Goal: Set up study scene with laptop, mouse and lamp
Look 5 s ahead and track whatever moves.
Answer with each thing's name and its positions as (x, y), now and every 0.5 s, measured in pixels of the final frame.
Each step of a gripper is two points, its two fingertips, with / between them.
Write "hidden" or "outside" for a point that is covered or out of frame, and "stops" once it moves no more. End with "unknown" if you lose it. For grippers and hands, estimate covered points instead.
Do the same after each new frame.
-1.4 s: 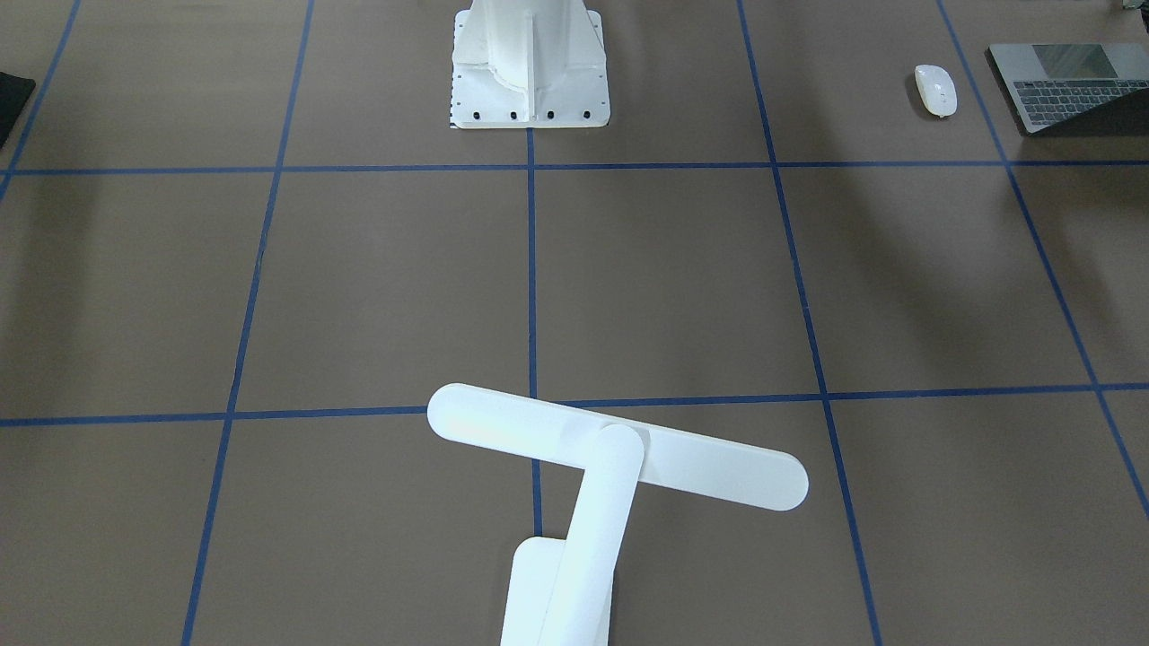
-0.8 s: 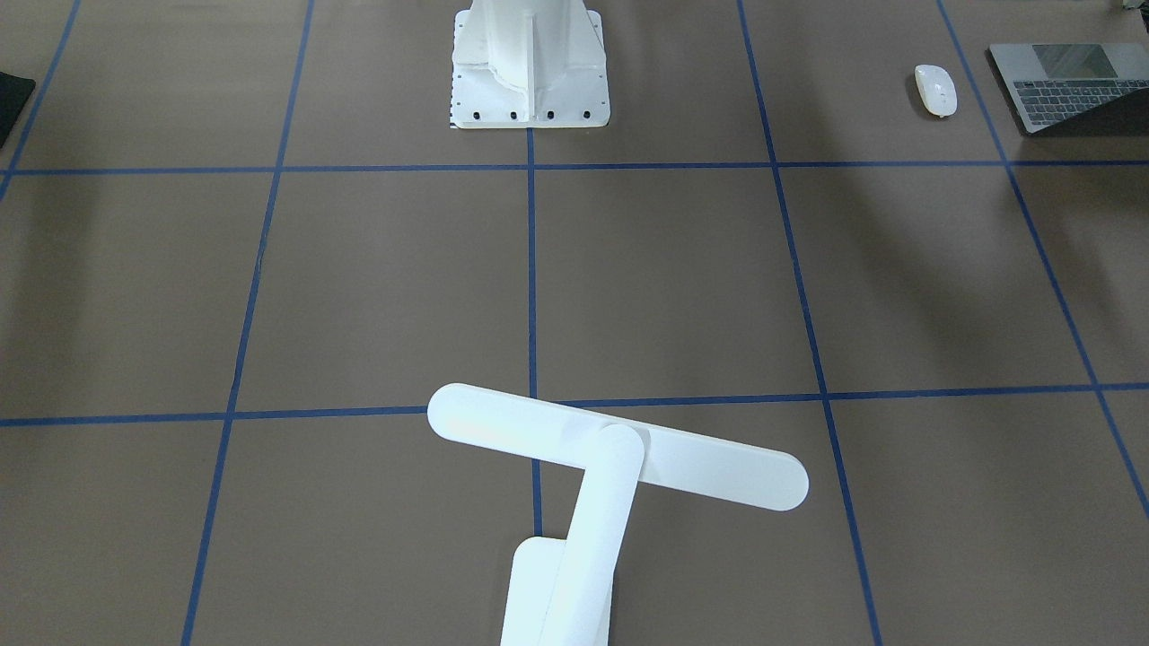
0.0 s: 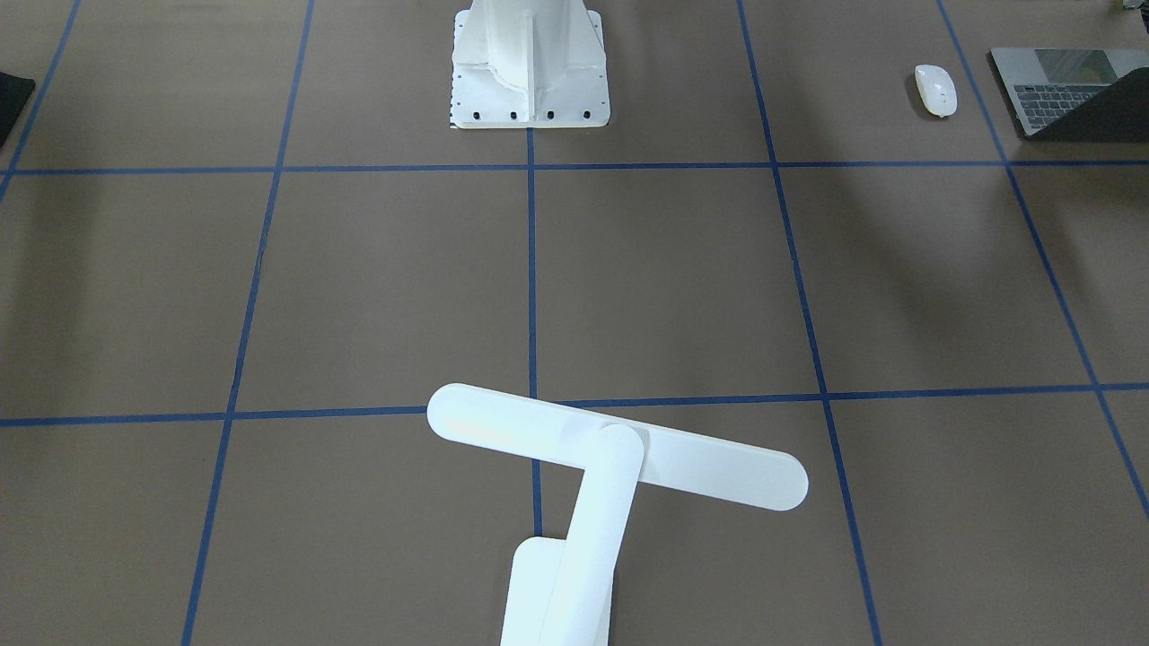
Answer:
grey laptop: (1099, 95) (1104, 104) (1109, 114) (1100, 145) (1037, 165) (909, 171) (828, 193) (756, 219) (689, 244) (668, 261) (658, 275)
robot's left gripper: outside outside outside outside outside (940, 140)/(940, 144) (804, 169)/(805, 173) (745, 206)/(746, 210) (719, 238)/(720, 242) (705, 271)/(705, 274) (693, 320)/(693, 324)

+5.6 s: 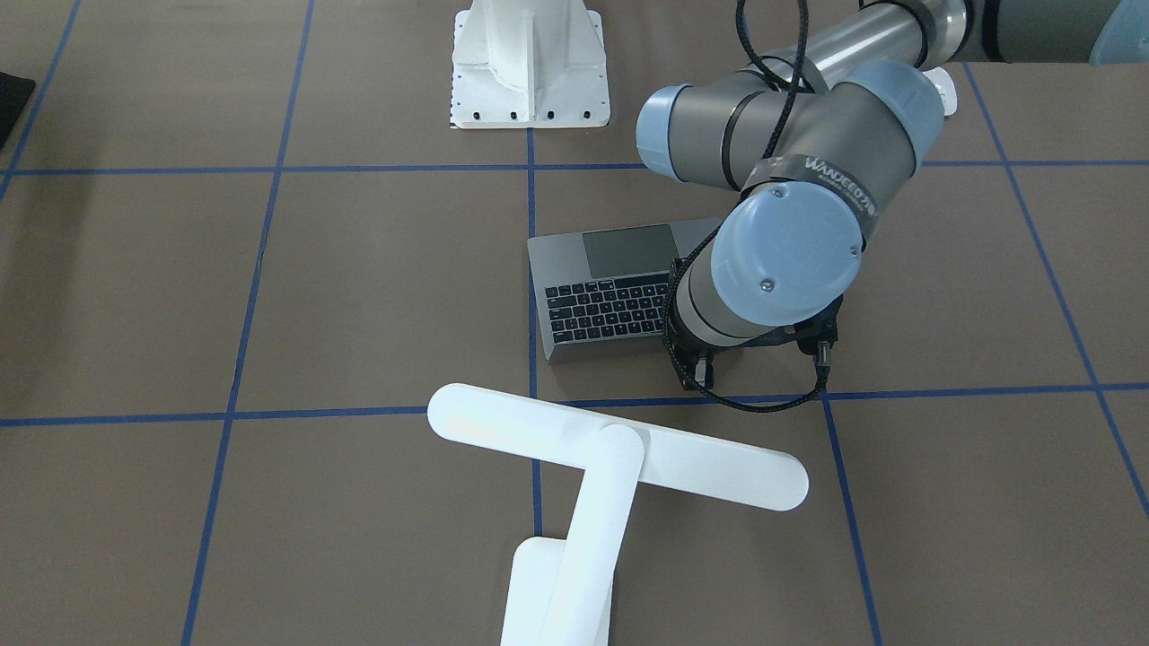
robot's left gripper: (673, 335)/(673, 338) (664, 334)/(664, 338) (657, 336)/(657, 339) (663, 313)/(663, 368) (692, 296)/(690, 373) (770, 261)/(750, 328) (847, 232)/(797, 275) (873, 230)/(808, 253) (883, 233)/(813, 248) stops

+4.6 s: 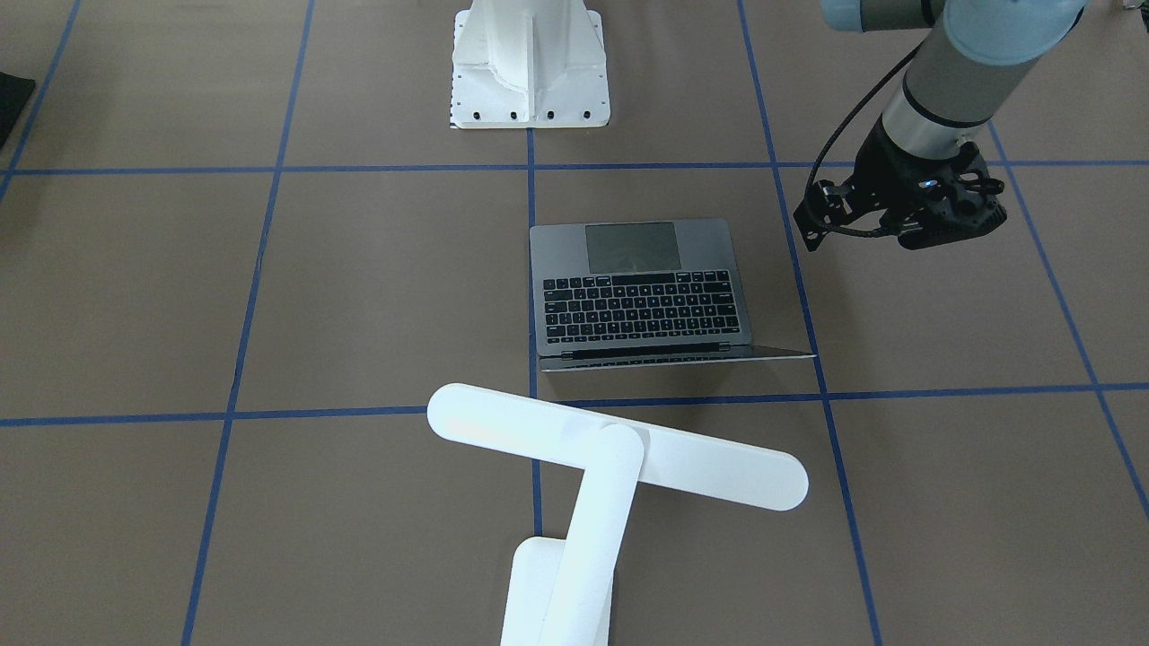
black mouse pad: (9, 104) (9, 104) (9, 104) (9, 104) (9, 104) (9, 105) (10, 110) (11, 115) (16, 115) (25, 113) (41, 132)
robot's left gripper: (881, 231)/(811, 244) (880, 230)/(809, 244) (879, 230)/(808, 243) (878, 230)/(807, 243) (877, 230)/(806, 243) (881, 232)/(810, 246) (884, 234)/(813, 248) (884, 234)/(812, 248) (887, 234)/(815, 248) (915, 229)/(841, 234) (992, 229)/(914, 227)
robot's right gripper: outside outside outside outside outside outside outside outside outside outside (10, 119)/(9, 119)

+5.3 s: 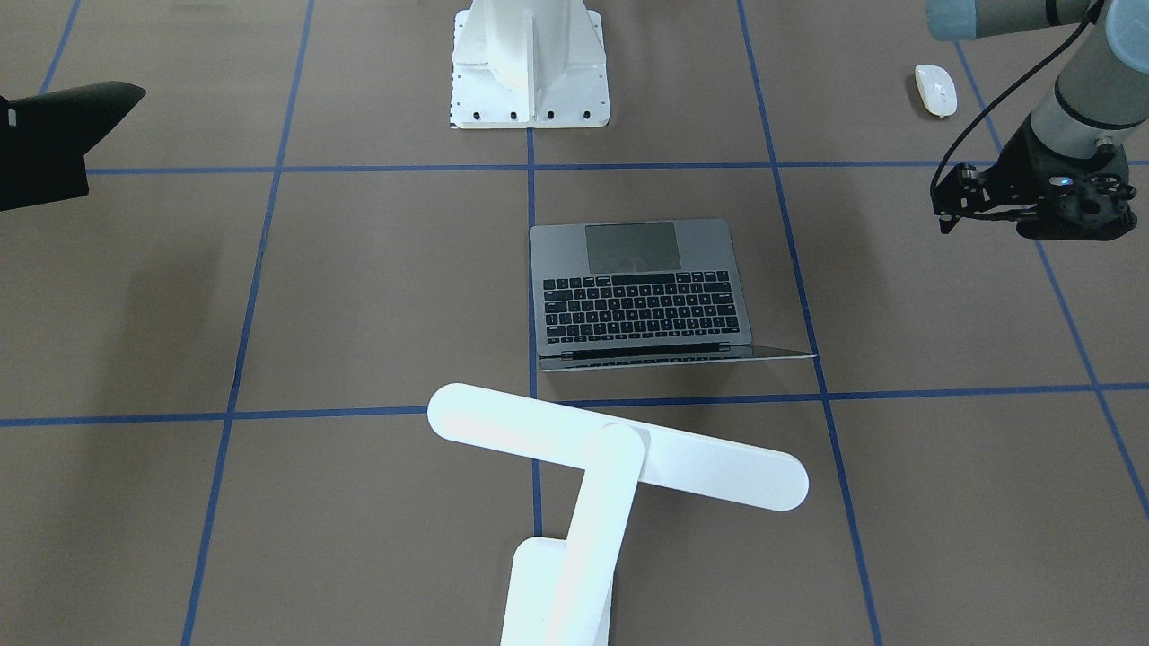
black mouse pad: (50, 144) (152, 165) (253, 186) (312, 219) (362, 253) (387, 270) (397, 276) (407, 283) stops
robot's left gripper: (1026, 229)/(947, 227) (1083, 240)/(1001, 237) (1100, 250)/(1019, 247) (1112, 253)/(1030, 250) (1113, 255)/(1032, 253) (1114, 268)/(1033, 264) (1113, 271)/(1033, 268) stops
robot's right gripper: (40, 128)/(40, 128) (121, 143)/(121, 143) (252, 179)/(252, 179) (327, 219)/(326, 219) (374, 258)/(374, 258) (411, 299)/(411, 299) (435, 311)/(434, 311) (437, 315)/(436, 315) (439, 317)/(439, 317) (457, 320)/(424, 319) (473, 333)/(412, 332)

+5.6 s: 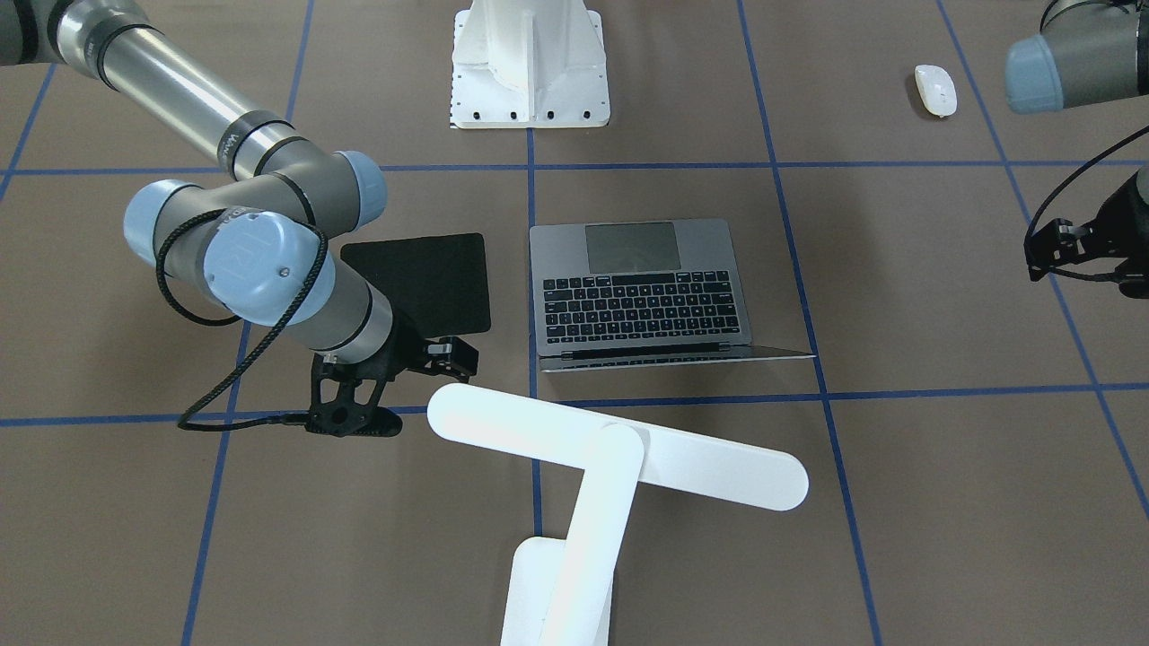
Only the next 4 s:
robot's left gripper: (1116, 277)/(1036, 274) (1128, 245)/(1054, 242) (1128, 193)/(1065, 198) (1076, 154)/(1023, 162) (1040, 113)/(989, 116) (1009, 91)/(960, 93) (978, 80)/(930, 79) (971, 78)/(922, 75) (965, 84)/(917, 81)
robot's right gripper: (462, 377)/(395, 376) (360, 408)/(289, 408) (248, 412)/(176, 416) (200, 363)/(129, 368) (180, 311)/(108, 313) (159, 284)/(88, 286) (149, 279)/(78, 282) stops

